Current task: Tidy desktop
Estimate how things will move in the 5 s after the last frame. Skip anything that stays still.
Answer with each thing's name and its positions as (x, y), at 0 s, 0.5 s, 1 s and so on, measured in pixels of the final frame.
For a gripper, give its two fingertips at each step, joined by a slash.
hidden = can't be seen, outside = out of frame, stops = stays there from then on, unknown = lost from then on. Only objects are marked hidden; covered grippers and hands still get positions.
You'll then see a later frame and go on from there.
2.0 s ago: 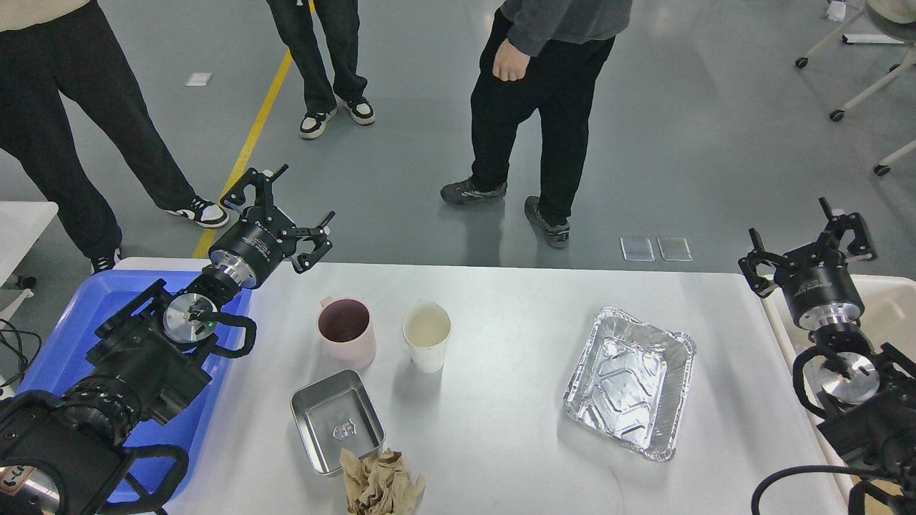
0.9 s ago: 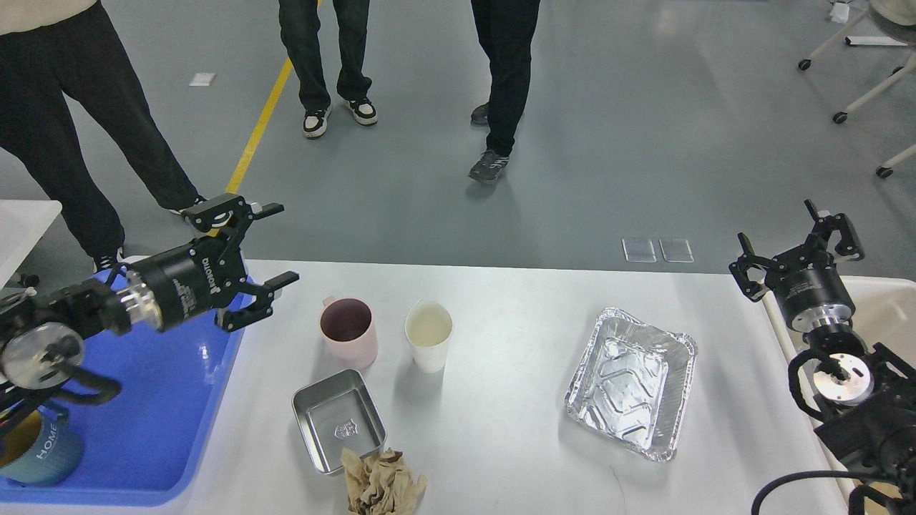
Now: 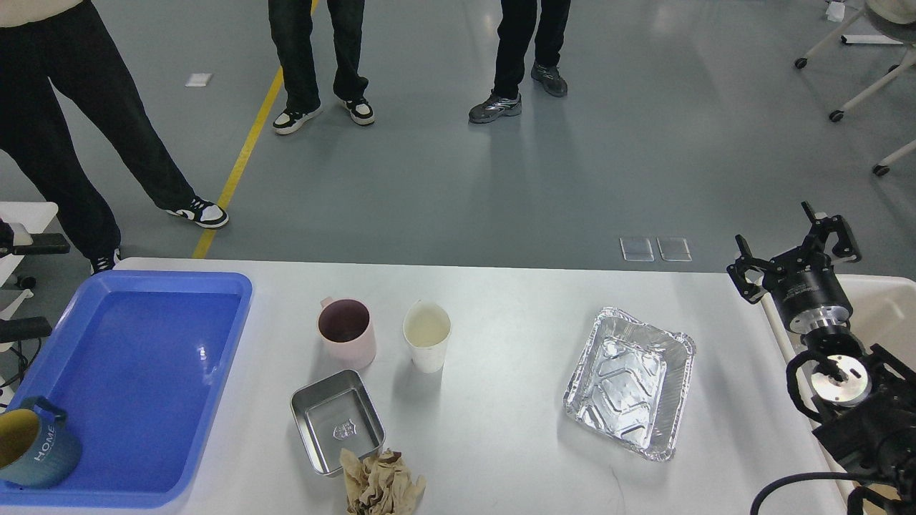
pink mug: (346, 333) (346, 333) (346, 333) (346, 333) (346, 333) (346, 333) (346, 334) (278, 290) (144, 196) (96, 236) (107, 360)
robot's left gripper: (74, 242)/(55, 317) (95, 272)/(66, 336) (152, 316)/(108, 361) (203, 300)/(153, 331) (317, 285)/(272, 306) (342, 313)/(303, 326) (329, 329)/(318, 332) (320, 331)/(320, 331) (162, 200)/(162, 200) (51, 215)/(51, 215) (72, 353)/(72, 353)

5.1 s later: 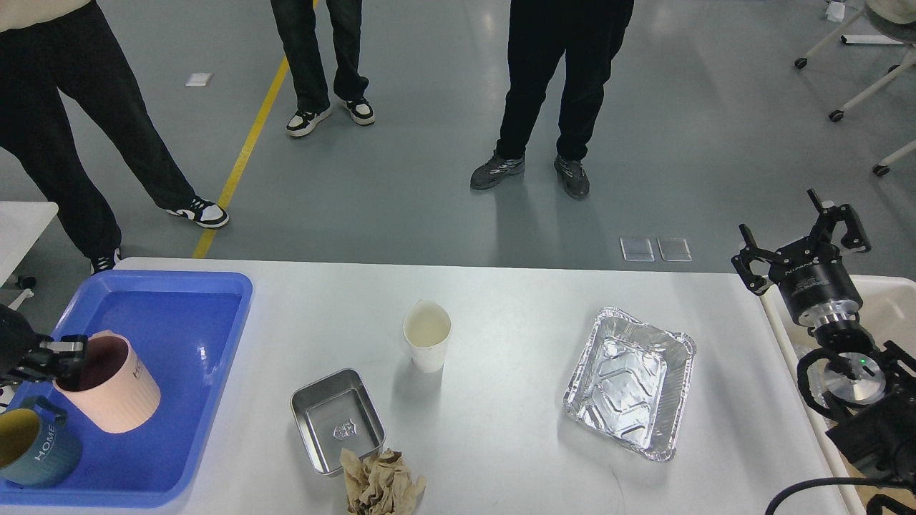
pink mug: (109, 382) (130, 434) (123, 439) (117, 449) stops
robot's left gripper: (73, 374)/(73, 374) (94, 425)/(94, 425) (90, 429)/(82, 430) (109, 423)/(53, 435) (102, 228)/(39, 256) (32, 27)/outside (131, 186)/(98, 233) (67, 160)/(77, 222) outside (64, 222)/(46, 280) (366, 266)/(324, 294)

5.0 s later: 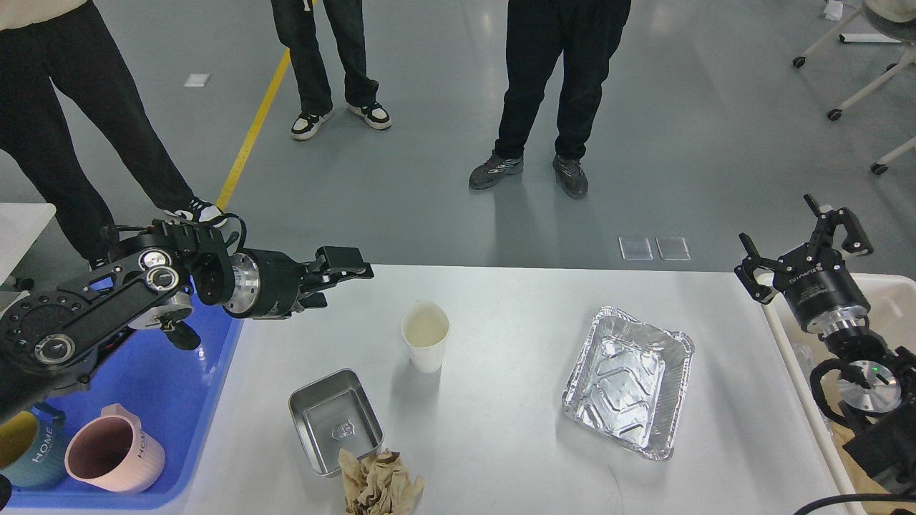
small steel container: (338, 422) (338, 422) (338, 422) (338, 422) (338, 422) (338, 422) (336, 423) (325, 424) (308, 398) (232, 332) (146, 284)
robot's left gripper: (368, 267)/(325, 294) (418, 280)/(371, 299) (407, 323)/(355, 331) (314, 383)/(257, 383) (302, 411)/(246, 413) (322, 432)/(272, 436) (315, 428)/(283, 432) (302, 446)/(302, 446) (297, 418)/(297, 418) (207, 219)/(207, 219) (92, 210)/(92, 210)

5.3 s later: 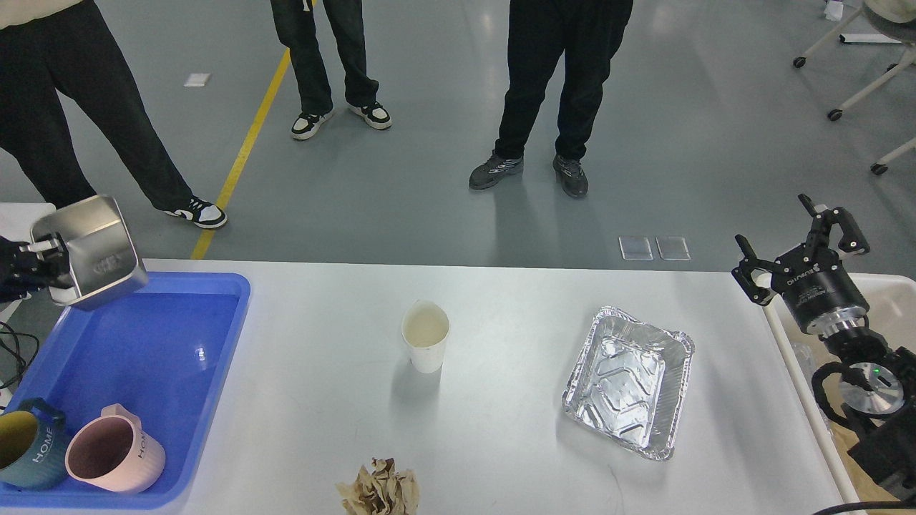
small steel container: (90, 253) (124, 311) (129, 329) (132, 330) (148, 343) stops
robot's left gripper: (63, 274)/(63, 275) (110, 341)/(109, 342) (114, 345)/(92, 358) (129, 338)/(81, 367) (133, 341)/(82, 374) (132, 303)/(82, 337) (45, 40)/(17, 98) (253, 72)/(274, 133) (319, 174)/(354, 220) (319, 183)/(354, 228) (341, 193)/(376, 237)
robot's right gripper: (797, 189)/(740, 227) (795, 194)/(738, 232) (795, 196)/(738, 234) (796, 196)/(739, 233) (795, 194)/(738, 232) (795, 190)/(738, 228) (793, 190)/(736, 228) (796, 187)/(739, 225) (802, 188)/(744, 226) (749, 194)/(738, 247) (878, 303)/outside

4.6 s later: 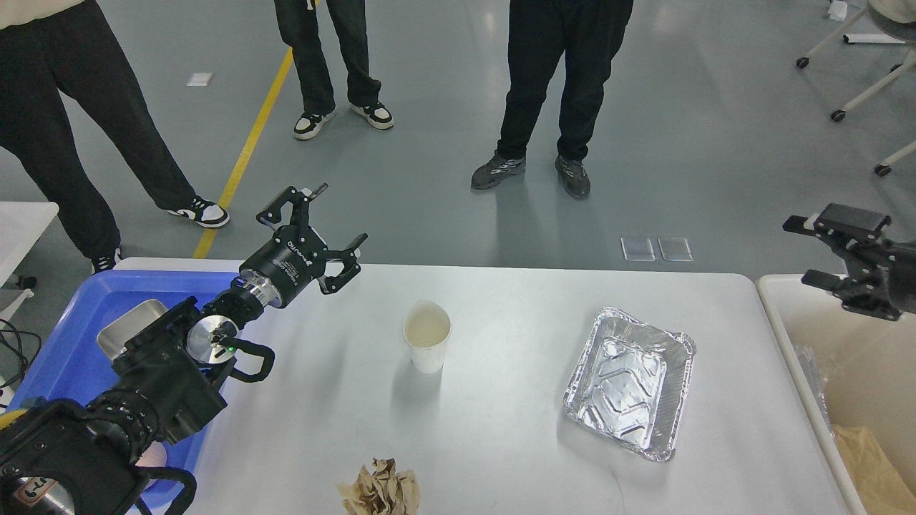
aluminium foil tray: (630, 383) (630, 383) (630, 383) (630, 383) (630, 383) (630, 383) (630, 383) (630, 383) (630, 383) (626, 392) (637, 342)
robot's left gripper: (326, 186)/(361, 231) (342, 195)/(377, 239) (329, 219)/(364, 262) (328, 228)/(362, 271) (325, 236)/(360, 278) (326, 238)/(361, 280) (325, 238)/(360, 280) (325, 240)/(360, 282) stops
robot's right gripper: (766, 209)/(775, 260) (889, 308)/outside (748, 354)/(799, 374) (677, 337)/(725, 353) (668, 328)/(717, 339) (635, 322)/(683, 312) (618, 334)/(655, 306) (623, 333)/(647, 309) (629, 339)/(648, 319) (635, 338)/(635, 338) (630, 326)/(630, 326)

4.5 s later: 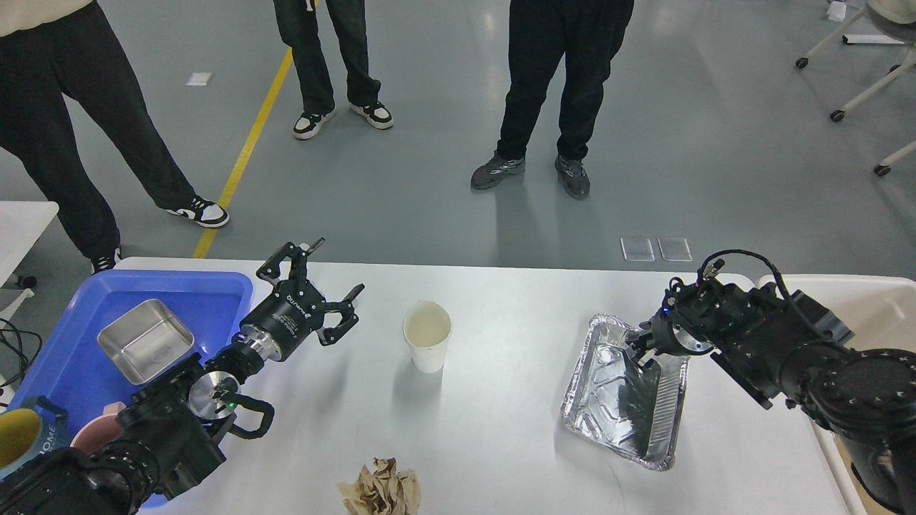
aluminium foil tray: (625, 392) (637, 342) (648, 292) (664, 234) (617, 186) (522, 194) (552, 255) (561, 258) (561, 255) (560, 251) (555, 239)
robot's left gripper: (325, 243)/(360, 285) (324, 245)/(358, 287) (316, 242)/(351, 284) (316, 235)/(352, 277) (303, 228)/(339, 270) (249, 206)/(287, 251) (261, 211)/(287, 262) (214, 160)/(209, 220) (28, 187)/outside (79, 194)/(33, 239) (351, 260)/(302, 278)
robot's right gripper: (635, 338)/(635, 338) (630, 326)/(630, 326) (677, 306)/(677, 306) (717, 216)/(717, 216) (675, 164)/(675, 164) (575, 217)/(575, 217) (601, 271)/(601, 271) (618, 273)/(618, 273) (614, 271)/(614, 271) (611, 266)/(611, 266) (610, 254)/(610, 254)

